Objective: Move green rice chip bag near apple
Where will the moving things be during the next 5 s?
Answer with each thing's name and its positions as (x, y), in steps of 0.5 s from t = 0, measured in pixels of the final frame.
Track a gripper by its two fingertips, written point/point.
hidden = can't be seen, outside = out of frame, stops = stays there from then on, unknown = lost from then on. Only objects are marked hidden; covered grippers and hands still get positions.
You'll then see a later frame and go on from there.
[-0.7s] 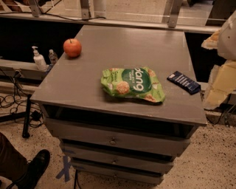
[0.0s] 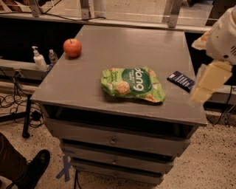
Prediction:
green rice chip bag: (132, 85) (132, 85) (132, 85) (132, 85) (132, 85) (131, 84) (129, 78) (128, 68) (127, 62) (123, 58) (117, 50)
robot gripper: (192, 104)/(193, 46) (161, 103)/(168, 47) (130, 102)/(143, 49) (120, 104)/(132, 56) (116, 104)/(126, 64) (116, 96)/(122, 70) (116, 88)/(121, 66) (115, 76)/(121, 56) (114, 69)/(119, 49) (110, 65)/(116, 46) (105, 58)/(110, 40)

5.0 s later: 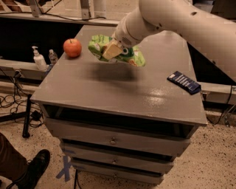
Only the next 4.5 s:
green rice chip bag: (117, 50) (111, 50) (105, 50) stops
robot gripper: (105, 58)/(110, 40) (100, 57)/(105, 41) (94, 57)/(99, 42) (95, 58)/(99, 43) (95, 58)/(99, 43) (96, 57)/(100, 41) (95, 60)/(101, 37) (96, 63)/(105, 33) (99, 62)/(111, 27) (108, 58)/(122, 21)

